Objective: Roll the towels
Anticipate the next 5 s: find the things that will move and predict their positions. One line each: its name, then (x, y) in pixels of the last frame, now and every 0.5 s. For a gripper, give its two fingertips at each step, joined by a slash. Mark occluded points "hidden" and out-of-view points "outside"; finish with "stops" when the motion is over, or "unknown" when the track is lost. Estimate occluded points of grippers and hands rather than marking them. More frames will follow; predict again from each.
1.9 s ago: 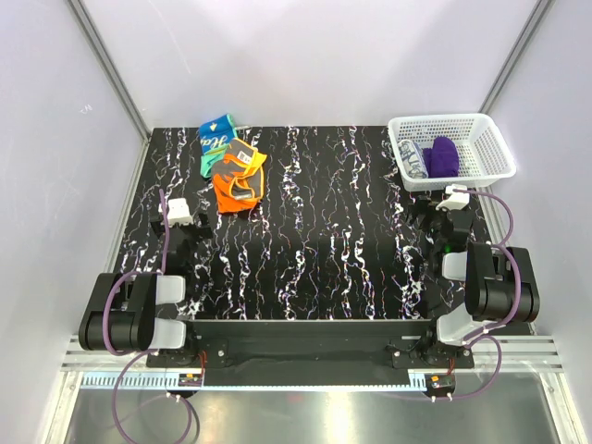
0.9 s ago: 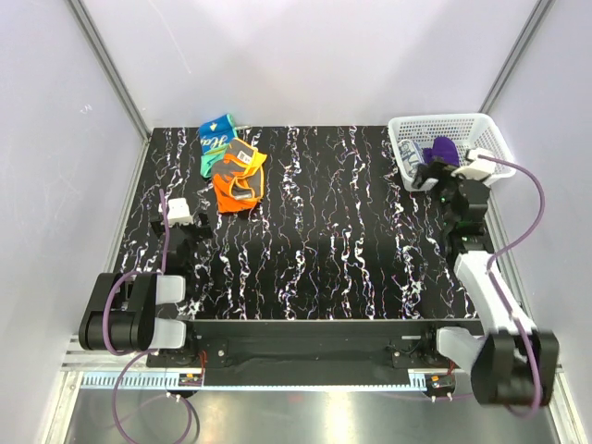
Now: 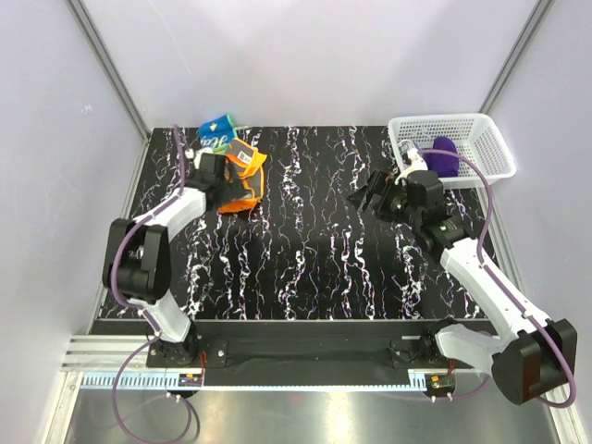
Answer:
orange and grey giraffe towel: (239, 177) (239, 177) (245, 179) (276, 199) (319, 269) (318, 269) (317, 269) (316, 269) (308, 266) (308, 257) (307, 251)
robot's left gripper: (212, 205)/(239, 193) (218, 200)/(240, 193) (229, 182)/(229, 182) (273, 157)/(274, 158) (267, 235)/(270, 236) (251, 270)/(271, 269) (267, 295)/(284, 292) (278, 297)/(285, 295) (270, 292)/(270, 292) (240, 246)/(240, 246) (221, 231)/(221, 231)
robot's right gripper: (349, 198)/(373, 205) (354, 210)/(379, 216) (355, 218)/(381, 223) (359, 209)/(384, 217) (338, 250)/(360, 258) (324, 295)/(348, 291) (318, 300)/(338, 293) (323, 296)/(325, 296) (333, 286)/(333, 286) (354, 234)/(354, 234) (389, 228)/(389, 228)

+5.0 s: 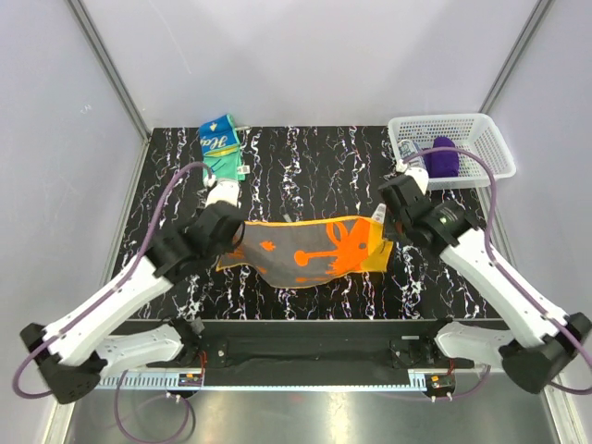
orange and grey giraffe towel: (307, 251) (304, 248) (310, 226) (310, 226) (310, 226) (310, 226) (309, 227) (307, 229) (305, 232) (304, 227) (304, 223)
robot's left gripper: (221, 231)/(221, 231) (233, 227)/(233, 227) (219, 205)/(240, 209) (200, 218)/(231, 211) (223, 269)/(244, 257) (234, 262)/(238, 259) (233, 262)/(233, 262) (232, 263)/(232, 263) (224, 264)/(224, 264) (224, 256)/(224, 256) (228, 224)/(228, 224)
robot's right gripper: (390, 230)/(390, 230) (364, 221)/(364, 221) (364, 192)/(380, 195) (372, 206)/(399, 212) (378, 242)/(400, 255) (386, 238)/(405, 253) (385, 243)/(395, 254) (388, 253)/(388, 253) (394, 251)/(394, 251) (395, 248)/(395, 248) (394, 222)/(394, 222)

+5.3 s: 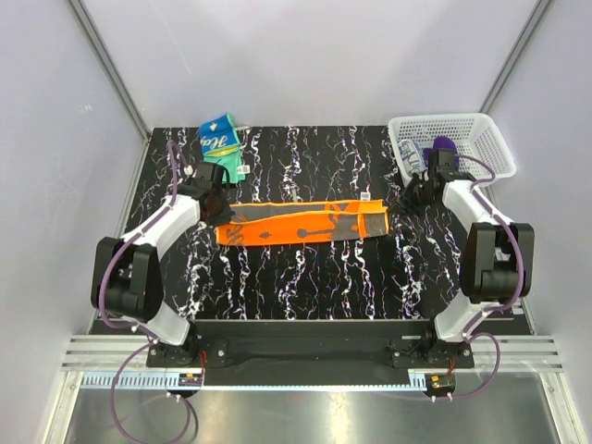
orange and grey giraffe towel: (302, 223) (304, 221) (305, 219) (305, 218) (305, 218) (305, 218) (301, 219) (294, 221) (287, 230) (278, 247) (276, 253)
robot's left gripper: (227, 222)/(227, 222) (229, 213)/(229, 213) (229, 211)/(232, 210) (214, 204)/(236, 195) (217, 253)/(236, 243) (226, 244)/(243, 231) (230, 234)/(231, 234) (216, 235)/(217, 235) (215, 231)/(216, 231) (207, 220)/(209, 219) (195, 203)/(216, 194)
robot's right gripper: (388, 211)/(388, 211) (385, 211)/(385, 211) (386, 203)/(386, 203) (384, 196)/(398, 208) (382, 220)/(398, 231) (382, 221)/(397, 232) (379, 226)/(394, 236) (365, 230)/(378, 241) (359, 239)/(359, 239) (335, 305)/(335, 305) (330, 308)/(352, 315)

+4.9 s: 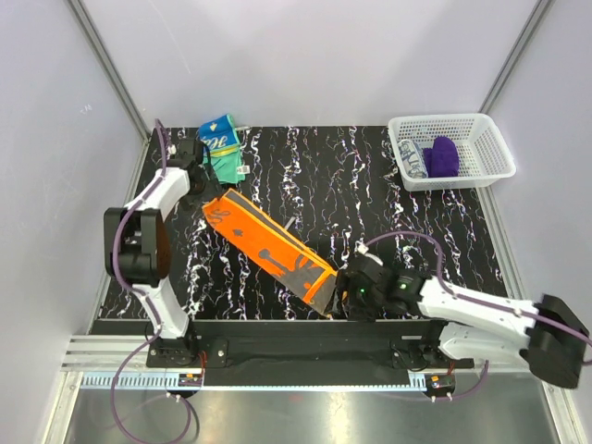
robot's left gripper: (196, 207)/(217, 199) (238, 225)/(261, 223) (280, 272)/(299, 276) (284, 279)/(302, 285) (305, 285)/(321, 291) (299, 287)/(314, 293) (291, 288)/(304, 294) (305, 290)/(317, 298) (327, 285)/(340, 293) (319, 286)/(329, 291) (318, 282)/(323, 284)
robot's right gripper: (326, 311)/(348, 317) (340, 308)/(360, 316) (325, 296)/(334, 301) (335, 303)/(335, 303) (340, 303)/(341, 303) (323, 294)/(329, 296) (297, 280)/(321, 283) (296, 267)/(323, 269) (325, 224)/(353, 231) (345, 240)/(371, 247) (341, 277)/(361, 283)

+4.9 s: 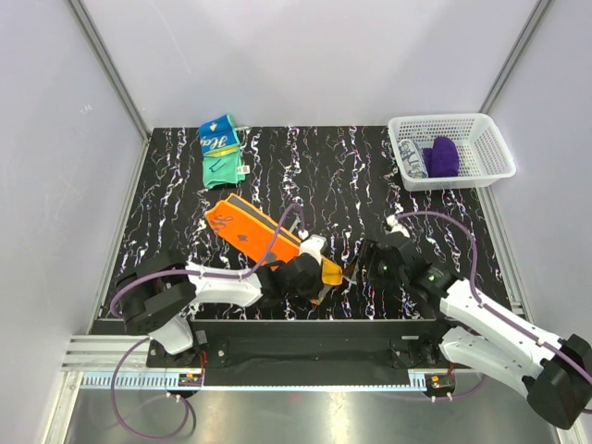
orange and grey giraffe towel: (273, 248) (267, 242) (264, 241) (262, 240) (267, 243) (277, 251) (278, 252) (279, 253) (280, 253) stops
robot's left gripper: (321, 284)/(322, 285) (310, 274)/(325, 274) (306, 273)/(307, 272) (309, 271)/(309, 271) (305, 274)/(318, 272) (298, 287)/(314, 294) (324, 296)/(340, 309) (328, 301)/(341, 314) (334, 305)/(334, 306) (328, 301)/(329, 302) (325, 294)/(326, 294)
robot's right gripper: (344, 272)/(364, 278) (331, 280)/(348, 287) (325, 277)/(340, 284) (311, 271)/(320, 275) (318, 279)/(319, 279) (335, 287)/(335, 288) (337, 290)/(338, 290) (337, 292)/(338, 292) (338, 292)/(340, 293) (346, 261)/(374, 270) (354, 245)/(381, 255)

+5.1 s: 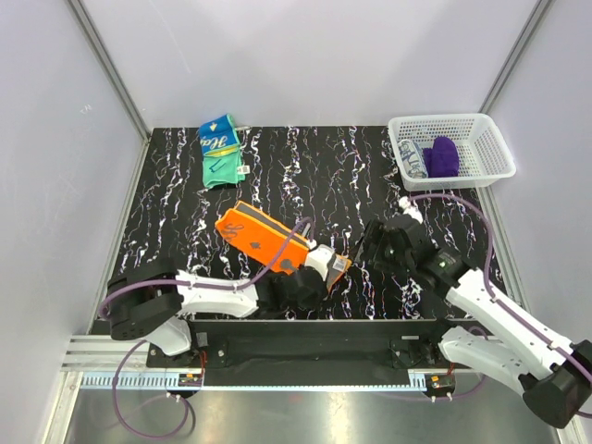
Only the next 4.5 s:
robot's left gripper: (326, 292)/(327, 292) (331, 292)/(332, 292) (334, 290)/(335, 290) (327, 293)/(327, 292) (326, 292)/(326, 292) (325, 291)/(327, 290) (317, 278)/(325, 279) (321, 291)/(335, 301) (321, 291)/(336, 303) (328, 296)/(328, 296)
robot's right gripper: (351, 253)/(376, 262) (337, 271)/(358, 279) (334, 280)/(352, 288) (333, 278)/(348, 286) (329, 281)/(341, 288) (329, 284)/(331, 285) (332, 284)/(334, 284) (334, 286)/(336, 287) stops

